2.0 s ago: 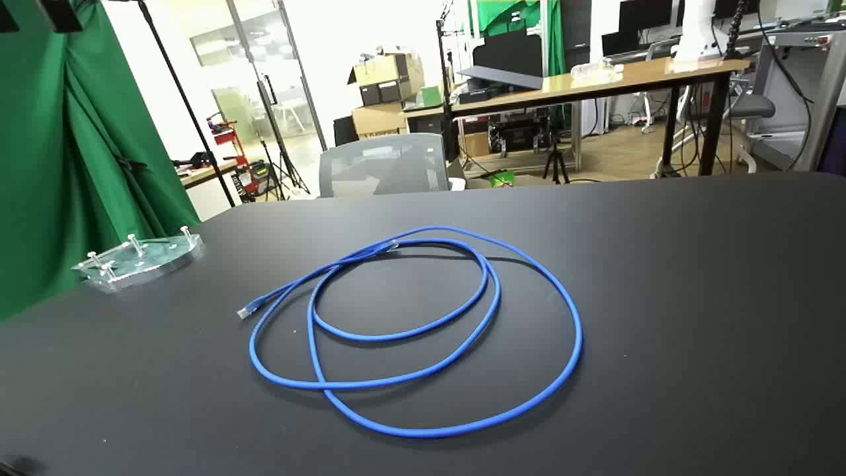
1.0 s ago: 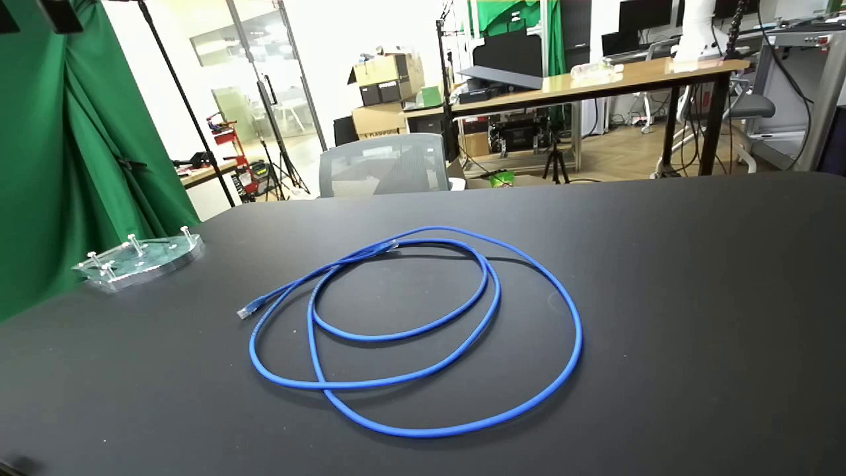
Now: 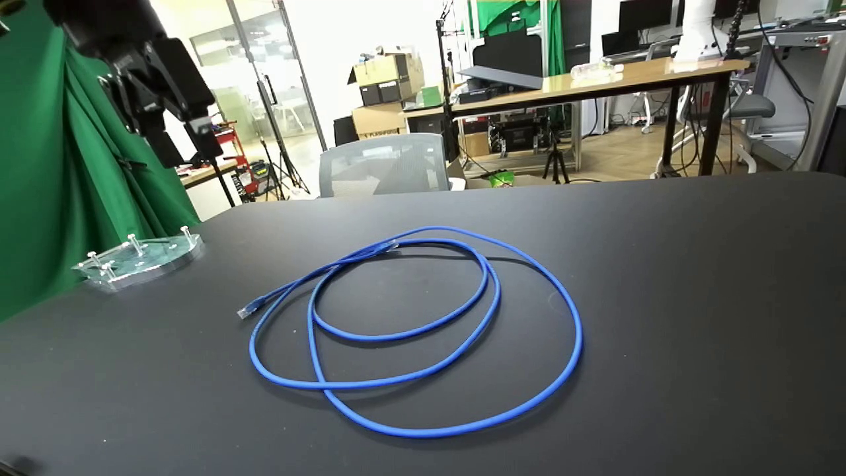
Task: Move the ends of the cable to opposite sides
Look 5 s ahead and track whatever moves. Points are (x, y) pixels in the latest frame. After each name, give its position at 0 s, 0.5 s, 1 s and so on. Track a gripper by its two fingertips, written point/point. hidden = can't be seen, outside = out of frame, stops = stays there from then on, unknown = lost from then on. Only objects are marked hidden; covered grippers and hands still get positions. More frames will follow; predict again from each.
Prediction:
blue ethernet cable: (410, 327) (410, 327) (410, 327) (410, 327) (410, 327) (410, 327) (410, 327) (404, 318) (423, 312) (459, 318) (501, 333)
gripper: (214, 156)/(176, 164) (252, 208)/(218, 203) (248, 220)/(212, 216) (247, 263)/(212, 256) (266, 294)/(234, 282) (276, 290)/(247, 277) (280, 290)/(263, 282) (280, 284)/(278, 283) (316, 230)/(315, 229) (366, 181)/(365, 180) (432, 184)/(431, 182)

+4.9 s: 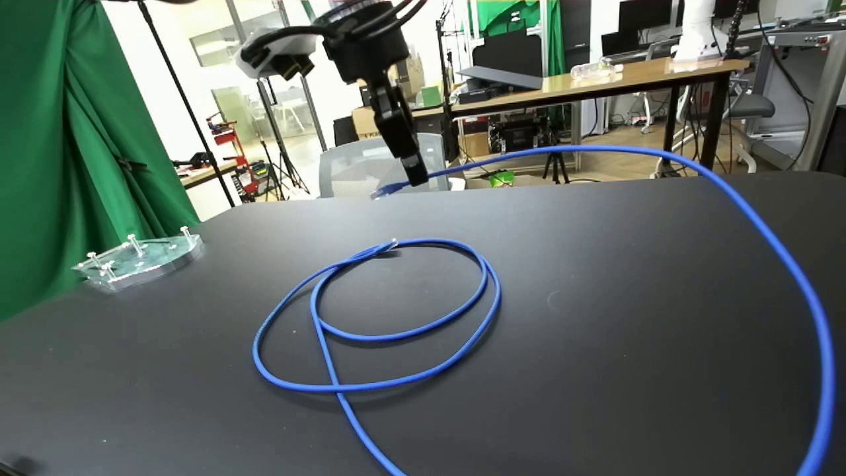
blue ethernet cable: (500, 331) (508, 345) (508, 351) (510, 347) (509, 352) stops
gripper: (422, 182)/(422, 180) (475, 211)/(476, 209) (486, 231)/(487, 229) (514, 201)/(511, 199) (550, 215)/(534, 207) (526, 178)/(485, 169) (373, 158)/(337, 155) (296, 208)/(266, 202) (282, 247)/(255, 237) (287, 283)/(263, 267) (302, 292)/(279, 274)

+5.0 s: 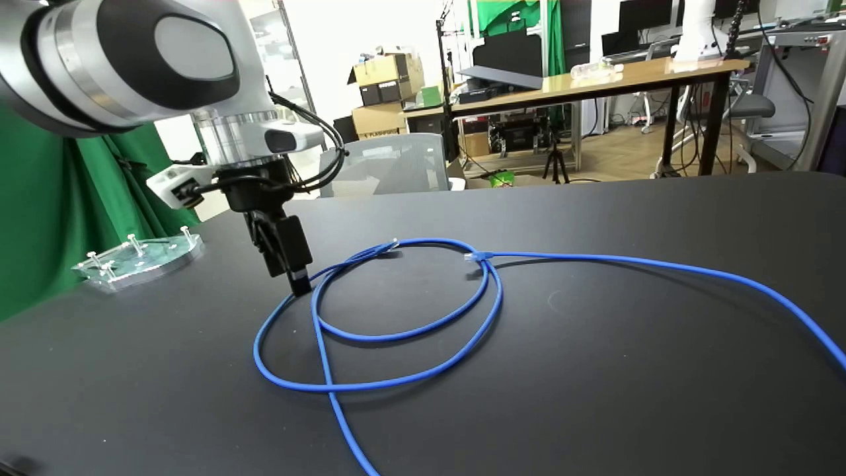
blue ethernet cable: (508, 354) (508, 354) (508, 354) (508, 353) (509, 346) (509, 333) (499, 327) (495, 330) (492, 333) (492, 338) (493, 341)
gripper: (302, 292)/(279, 274) (313, 282)/(289, 266) (314, 283)/(294, 271) (310, 283)/(303, 278) (319, 256)/(317, 256) (316, 202)/(313, 202) (267, 192)/(264, 192) (234, 213)/(231, 214) (224, 236)/(220, 238) (229, 247)/(215, 252) (245, 232)/(202, 247)

